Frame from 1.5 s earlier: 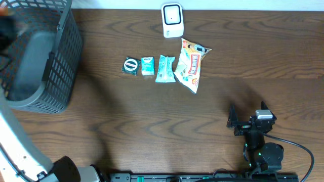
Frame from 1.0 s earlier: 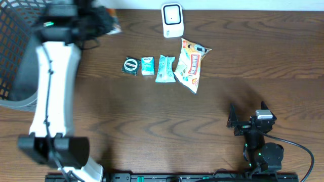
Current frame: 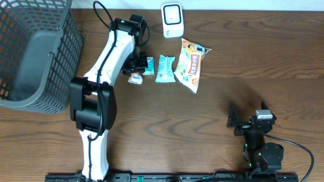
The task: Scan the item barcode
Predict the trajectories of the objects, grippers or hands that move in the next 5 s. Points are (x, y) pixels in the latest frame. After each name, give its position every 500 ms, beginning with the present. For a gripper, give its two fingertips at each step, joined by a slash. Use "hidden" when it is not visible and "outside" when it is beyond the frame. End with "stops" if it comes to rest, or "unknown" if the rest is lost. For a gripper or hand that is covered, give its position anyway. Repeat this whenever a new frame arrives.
orange tissue pack: (135, 77) (135, 81) (135, 84) (135, 87) stops
left gripper: (129, 73)/(142, 72) (121, 59)/(132, 63) (114, 45)/(122, 54) (107, 30)/(112, 45) stops
right gripper: (232, 105)/(263, 102) (232, 105)/(263, 102) (232, 105)/(263, 102) (232, 105)/(263, 102) (232, 105)/(263, 102) (234, 106)/(267, 97) (241, 100)/(283, 84) (225, 80)/(259, 72) (190, 56)/(203, 63) (195, 49)/(209, 51) (193, 56)/(207, 57)

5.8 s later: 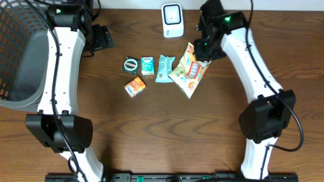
large pale yellow snack bag: (191, 70) (190, 78) (195, 82) (195, 81) (196, 81) (193, 86) (192, 90) (196, 89) (198, 87) (198, 84) (195, 94)
right gripper: (197, 59)/(212, 59) (184, 84)/(198, 84) (199, 66)/(215, 68) (188, 69)/(204, 70) (197, 66)/(213, 67) (190, 80)/(207, 80) (182, 93)/(199, 92) (189, 85)/(205, 86) (199, 76)/(215, 76) (202, 73)/(218, 73) (185, 104)/(201, 103)

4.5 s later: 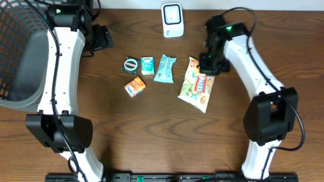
large pale yellow snack bag: (198, 84) (195, 94) (199, 93) (202, 93) (205, 92) (195, 92) (181, 93) (178, 93) (178, 93) (184, 90) (191, 81)
right gripper: (202, 73)/(218, 73) (185, 104)/(201, 103) (190, 85)/(208, 83) (190, 90)/(206, 88) (191, 96)/(205, 93) (196, 94)/(207, 93) (203, 90)/(210, 92) (183, 94)/(193, 92) (156, 99)/(172, 93) (167, 94)/(182, 90) (179, 84)/(189, 82)

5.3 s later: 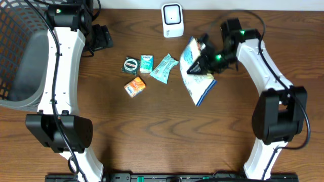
large pale yellow snack bag: (197, 71) (217, 84) (230, 84) (230, 84) (218, 82) (216, 81) (219, 82) (218, 84) (211, 85) (213, 85) (215, 78)
right gripper: (187, 72)/(191, 72) (213, 82)/(218, 84) (220, 70)/(238, 70) (216, 75)/(233, 76) (210, 71)/(226, 71) (214, 76)/(229, 77) (220, 81)/(235, 84) (210, 68)/(225, 70) (197, 78)/(212, 78) (205, 83)/(220, 83) (208, 65)/(225, 66)

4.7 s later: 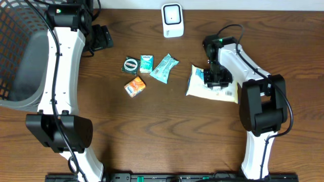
large pale yellow snack bag: (213, 85) (216, 73) (209, 73) (205, 73) (205, 74) (203, 76) (193, 81) (189, 58) (186, 27) (185, 26) (182, 27)
light teal wipes packet: (164, 68) (164, 68) (164, 68) (164, 68) (164, 68) (164, 68) (161, 67) (161, 65) (161, 62) stops
right gripper: (208, 85)/(224, 85) (209, 52)/(226, 53) (197, 67)/(215, 68) (197, 68)/(215, 68) (209, 55)/(222, 53) (197, 74)/(203, 73) (192, 79)/(197, 79) (191, 55)/(195, 55) (191, 22)/(193, 24) (190, 19)/(193, 21) (186, 20)/(188, 21)

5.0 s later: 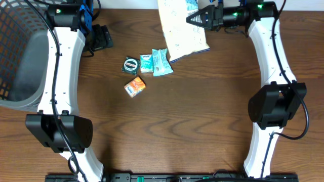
large pale yellow snack bag: (182, 27) (178, 39) (216, 57) (217, 66) (213, 66) (209, 65) (204, 52) (186, 13) (174, 7) (178, 11) (246, 11)
right gripper: (186, 20)/(188, 21) (178, 36)/(181, 38) (210, 49)/(216, 49) (207, 60)/(213, 60) (207, 57)/(218, 58) (207, 57)/(221, 58) (204, 54)/(212, 56) (188, 17)/(194, 18) (175, 14)/(179, 16) (180, 17)/(184, 19) (250, 12)/(255, 14)

